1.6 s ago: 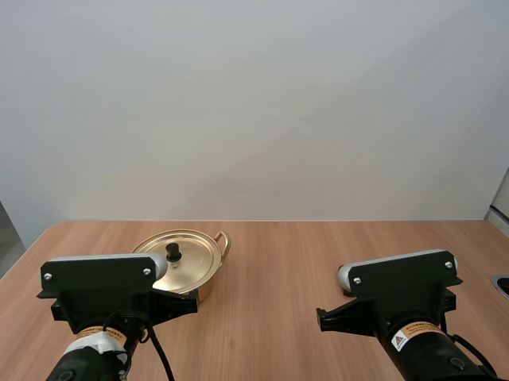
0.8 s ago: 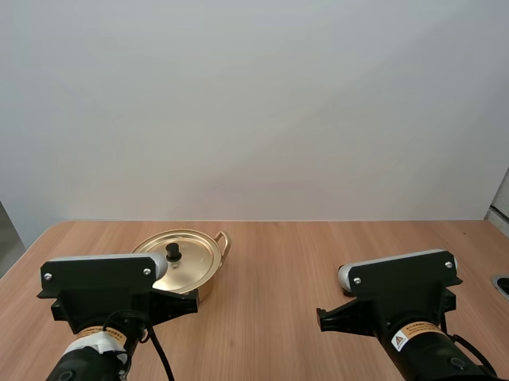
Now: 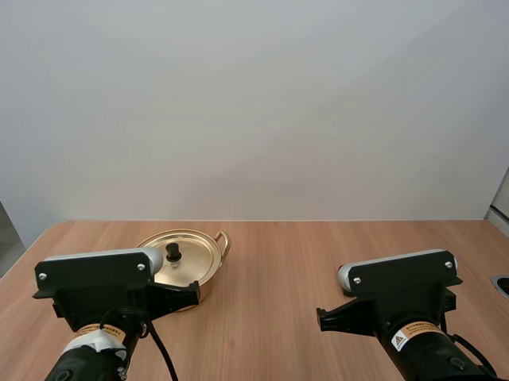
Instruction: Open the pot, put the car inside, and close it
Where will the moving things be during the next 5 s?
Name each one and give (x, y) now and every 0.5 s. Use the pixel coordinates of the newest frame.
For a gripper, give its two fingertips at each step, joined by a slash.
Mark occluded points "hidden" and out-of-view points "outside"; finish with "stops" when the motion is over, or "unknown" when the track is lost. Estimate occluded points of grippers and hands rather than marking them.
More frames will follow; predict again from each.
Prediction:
gold pot lid with black knob: (173, 261) (173, 261) (173, 261) (173, 261) (173, 261) (173, 261) (173, 261) (173, 261) (173, 261) (177, 191) (178, 98)
robot's left gripper: (149, 256)/(149, 256) (114, 175)/(114, 175) (108, 174)/(108, 174) (109, 170)/(109, 170) (135, 164)/(135, 164) (154, 204)/(163, 206) (157, 232)/(185, 236) (159, 244)/(185, 249) (164, 248)/(181, 251) (168, 172)/(183, 174) (160, 69)/(181, 72)
robot's right gripper: (361, 277)/(361, 277) (360, 277)/(360, 277) (359, 279)/(359, 279) (359, 279)/(359, 279) (359, 279)/(359, 279) (366, 278)/(366, 278) (370, 275)/(370, 275) (370, 275)/(370, 275) (371, 275)/(371, 275) (373, 252)/(373, 252) (411, 181)/(411, 181)

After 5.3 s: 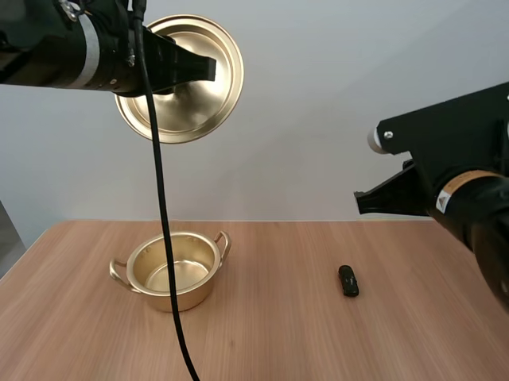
gold pot lid with black knob: (179, 79) (169, 64) (160, 52) (158, 47) (158, 46) (157, 44) (154, 36) (151, 27) (137, 9) (124, 0) (124, 0)
small black toy car: (348, 280) (348, 280) (348, 280) (348, 280) (348, 280) (347, 278) (324, 251) (300, 224) (223, 215) (172, 247) (177, 269)
robot's left gripper: (160, 69)/(181, 71) (148, 51)/(171, 55) (141, 39)/(164, 43) (138, 34)/(162, 38) (137, 32)/(161, 36) (137, 31)/(161, 35) (137, 31)/(161, 35) (131, 16)/(156, 20) outside outside outside
robot's right gripper: (409, 163)/(409, 163) (370, 199)/(370, 199) (336, 241)/(367, 229) (334, 253)/(365, 245) (333, 264)/(364, 260) (332, 275)/(362, 270) (338, 275)/(354, 271) (315, 228)/(330, 223) (209, 206)/(223, 196) (161, 253)/(172, 240) (176, 280)/(185, 267)

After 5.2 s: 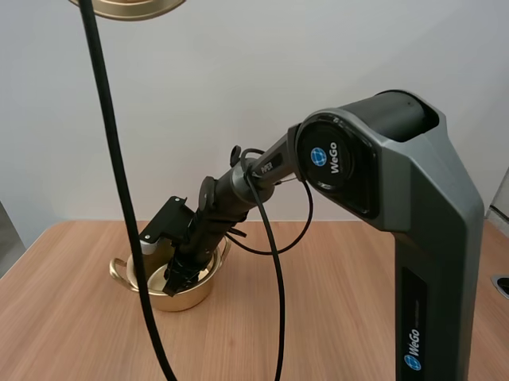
gold pot lid with black knob: (124, 0) (125, 0) (129, 12) (144, 87) (162, 192) (168, 229) (173, 252) (173, 260) (182, 260) stops
robot's left gripper: outside outside outside (134, 109)/(155, 112) (154, 193)/(169, 195) (161, 223)/(175, 224) (164, 240)/(177, 241) (170, 247)/(183, 248) (158, 194)/(193, 200) (155, 191)/(198, 200) (111, 174)/(156, 178)
robot's right gripper: (176, 281)/(185, 267) (166, 267)/(183, 244) (204, 170)/(205, 169) (338, 87)/(338, 87) (431, 18)/(431, 18) (435, 20)/(435, 20) (436, 21)/(436, 21) (435, 21)/(435, 21) (419, 38)/(419, 38) (372, 121)/(372, 121) (370, 192)/(370, 192)

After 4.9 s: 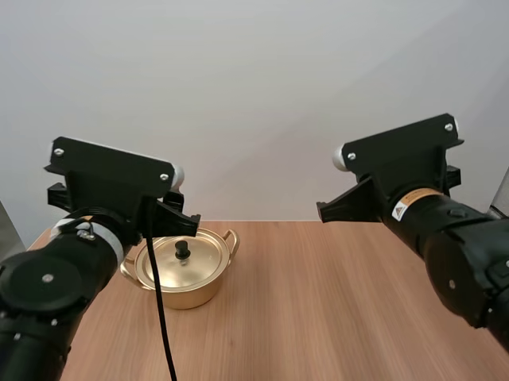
robot's left gripper: (118, 174)/(170, 184) (89, 214)/(90, 213) (116, 221)/(116, 221) (120, 224)/(120, 224) (134, 226)/(134, 226) (131, 225)/(131, 225) (130, 225)/(130, 225) (130, 225)/(130, 225) (131, 225)/(131, 225) (125, 224)/(125, 224) (122, 224)/(122, 224)
robot's right gripper: (364, 179)/(364, 179) (372, 196)/(372, 196) (366, 255)/(366, 255) (366, 258)/(366, 258) (366, 260)/(366, 260) (367, 256)/(367, 256) (384, 216)/(384, 216) (385, 214)/(385, 214) (398, 207)/(398, 207) (391, 224)/(391, 224) (367, 239)/(367, 239)

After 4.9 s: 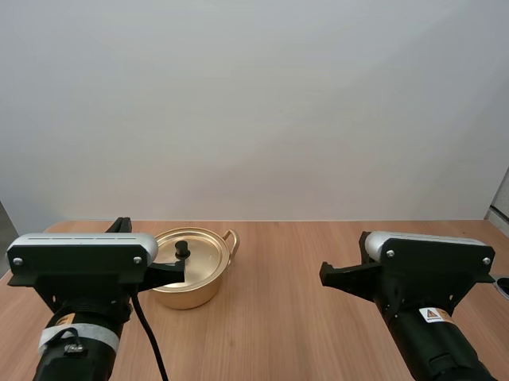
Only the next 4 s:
robot's left gripper: (125, 224)/(125, 224) (91, 211)/(91, 211) (141, 231)/(141, 231) (154, 256)/(154, 256) (154, 265)/(154, 266) stops
robot's right gripper: (367, 239)/(367, 239) (368, 242)/(368, 242) (361, 279)/(361, 279) (368, 279)/(368, 279) stops

